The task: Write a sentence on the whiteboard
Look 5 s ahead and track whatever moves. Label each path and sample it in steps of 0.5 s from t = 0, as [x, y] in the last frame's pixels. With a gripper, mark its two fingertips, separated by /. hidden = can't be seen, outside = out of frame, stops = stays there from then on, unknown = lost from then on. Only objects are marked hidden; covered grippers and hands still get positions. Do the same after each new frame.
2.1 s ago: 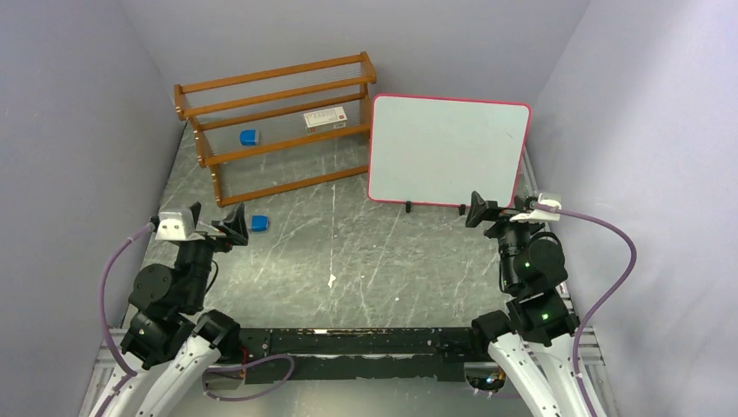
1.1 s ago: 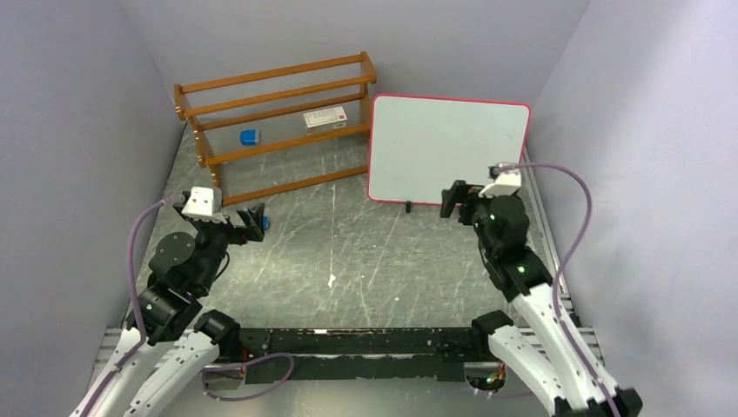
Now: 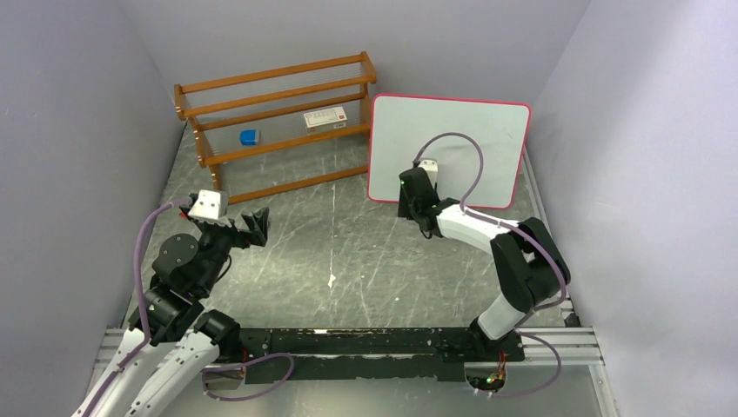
red-framed whiteboard: [447, 151] [429, 164] [412, 178] [394, 191] stops
robot's left gripper: [227, 199]/[266, 206] [227, 199]/[265, 206] [226, 199]/[264, 206] [219, 200]/[258, 204] [213, 201]/[253, 203] [214, 202]/[253, 199] [204, 205]/[240, 194] [173, 229]/[198, 205] [187, 233]/[200, 219] [192, 229]/[198, 222] [193, 229]/[196, 227]
robot's right gripper: [403, 207]/[418, 208] [406, 206]/[409, 206] [395, 224]/[396, 224] [369, 256]/[371, 256] [368, 261]/[372, 260] [361, 249]/[390, 244] [399, 225]/[437, 224] [427, 219]/[465, 221] stops

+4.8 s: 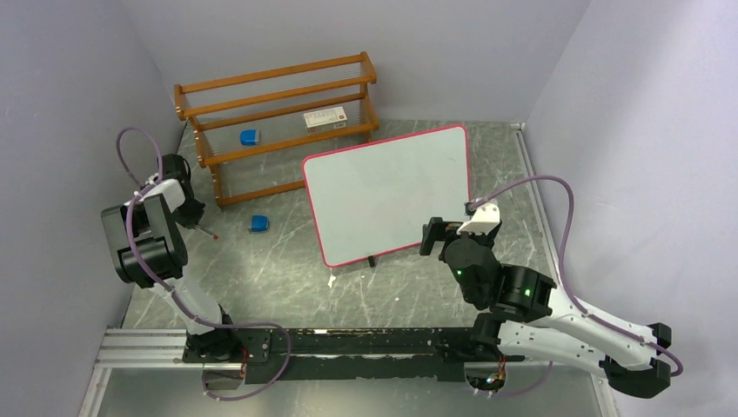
white marker pen: [201, 228] [203, 236] [209, 218] [214, 200] [244, 186] [250, 179] [256, 178] [262, 177] [274, 181] [320, 181] [340, 210]
red marker cap: hidden hidden hidden [196, 180] [227, 161] [233, 153] [239, 152] [245, 151] [255, 154] [298, 154] [314, 191]
robot's left gripper: [193, 227]/[195, 225] [195, 233]/[197, 231] [183, 218]/[185, 216] [208, 192]/[209, 190] [238, 175]/[239, 174] [243, 169]/[244, 167] [250, 163]/[251, 161] [258, 165]/[259, 163] [260, 170]/[263, 164] [270, 158]/[292, 165] [305, 175]/[321, 206]
robot's right gripper: [426, 224]/[464, 225] [426, 225]/[464, 225] [403, 229]/[440, 221] [370, 226]/[403, 210] [339, 223]/[369, 206] [296, 209]/[323, 194] [262, 199]/[287, 186] [258, 196]/[265, 193] [272, 199]/[274, 198] [324, 192]/[327, 191] [348, 224]/[350, 222]

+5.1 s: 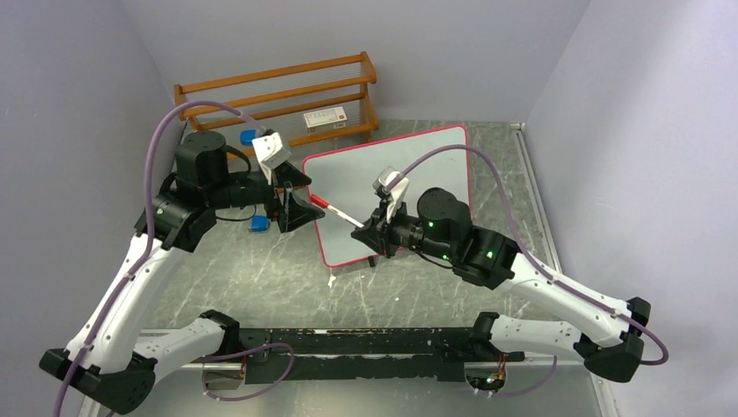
white marker pen: [346, 218] [346, 229] [348, 233] [353, 234] [353, 227] [354, 225] [354, 225] [354, 225] [359, 223] [375, 219] [401, 210]
red marker cap: [318, 202] [318, 216] [319, 227] [324, 232] [325, 226] [326, 225] [326, 225] [326, 225] [324, 220] [323, 220] hidden
robot's left gripper: [312, 181]/[324, 212] [328, 211]/[327, 232] [327, 232]/[327, 234] [333, 235]/[332, 238] [334, 230]/[333, 232] [335, 229]/[335, 231] [335, 229]/[335, 231] [335, 228]/[335, 230] [336, 228]/[336, 230] [325, 217]/[325, 219] [343, 254]/[344, 256]
robot's right gripper: [352, 232]/[354, 229] [355, 243]/[357, 240] [357, 246]/[358, 243] [353, 250]/[363, 228] [353, 231]/[359, 214] [352, 230]/[356, 217] [351, 229]/[354, 219] [351, 226]/[352, 222] [355, 226]/[355, 223] [378, 222]/[379, 220] [405, 211]/[407, 209]

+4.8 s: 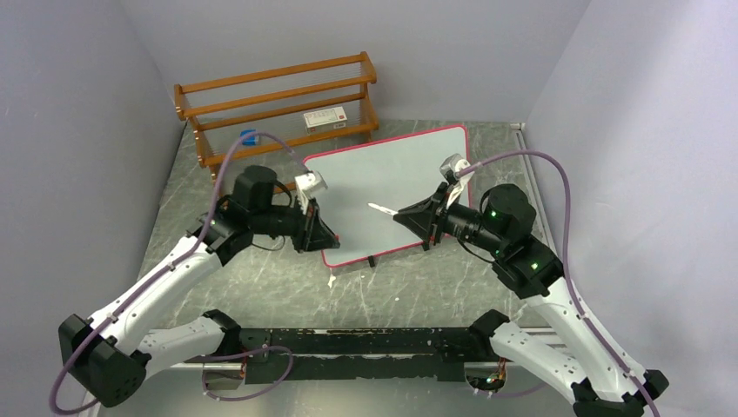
white marker pen: [391, 213] [412, 208] [421, 206] [428, 204] [429, 204] [426, 204] [418, 205] [409, 206] [402, 206] [397, 206] [382, 206]
red marker cap: [332, 238] hidden hidden hidden [354, 303] stops
robot's left gripper: [338, 241]/[339, 243] [354, 292]/[356, 294] [355, 304]/[357, 306] [360, 298]/[363, 303] [358, 279]/[372, 299] [331, 209]/[360, 231] [282, 159]/[310, 170] [304, 164]/[315, 169] [315, 166]/[316, 166] [313, 180]/[313, 181] [311, 183]/[311, 183]
robot's right gripper: [396, 214]/[397, 212] [424, 207]/[426, 205] [430, 206]/[433, 204] [430, 206]/[433, 205] [431, 205]/[434, 204] [430, 205]/[432, 204] [421, 206]/[423, 205] [411, 208]/[414, 206] [404, 208]/[406, 206] [399, 206]/[401, 205] [385, 206]/[387, 205]

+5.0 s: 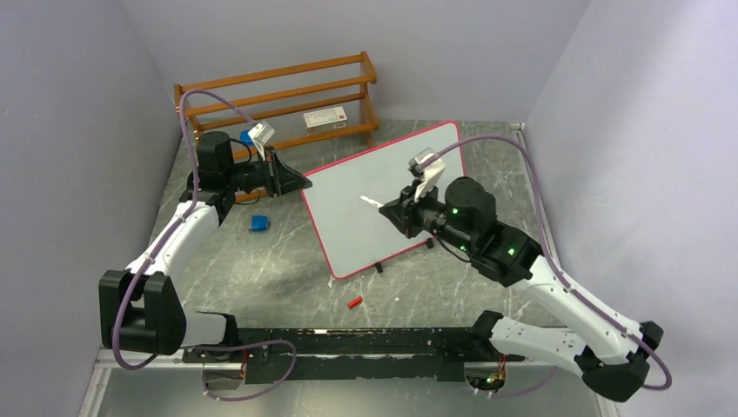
white marker pen: [381, 206] [366, 207] hidden hidden hidden hidden hidden hidden hidden hidden hidden
robot's right gripper: [382, 207]/[384, 205] [363, 208]/[366, 207] [342, 209]/[344, 208] [333, 207]/[335, 206] [327, 205]/[329, 204] [328, 202]/[331, 200] [328, 202]/[331, 200] [327, 200]/[330, 198] [321, 200]/[324, 198] [320, 206]/[323, 204] [326, 211]/[328, 209]

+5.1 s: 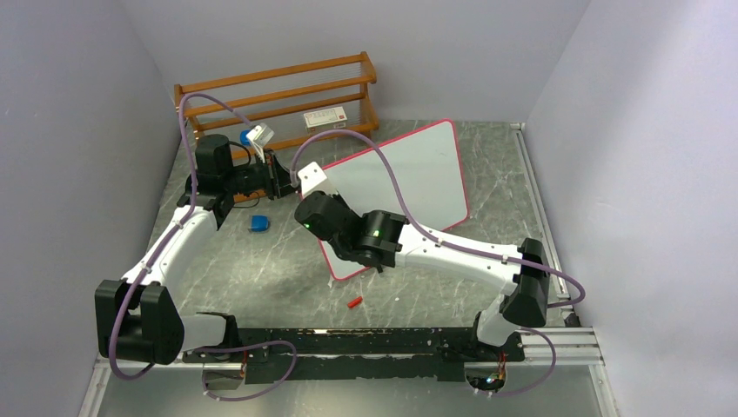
robot's right gripper: [329, 211]/[331, 210] [337, 216]/[339, 215] [333, 223]/[335, 222] [326, 222]/[329, 220] [336, 213]/[338, 211] [342, 213]/[344, 212] [338, 212]/[341, 211] [339, 211]/[341, 209] [346, 206]/[349, 204] stops

